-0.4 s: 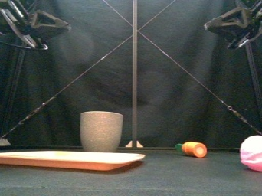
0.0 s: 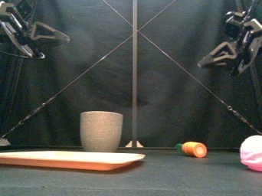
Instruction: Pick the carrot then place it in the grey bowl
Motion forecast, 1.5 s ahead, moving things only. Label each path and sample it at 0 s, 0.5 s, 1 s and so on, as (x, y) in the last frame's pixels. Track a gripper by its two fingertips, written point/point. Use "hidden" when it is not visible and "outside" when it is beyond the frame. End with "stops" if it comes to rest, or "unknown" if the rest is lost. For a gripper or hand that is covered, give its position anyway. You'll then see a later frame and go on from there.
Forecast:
right gripper: (199, 65)/(201, 67) (205, 97)/(208, 106) (197, 111)/(206, 123) (190, 136)/(202, 142)

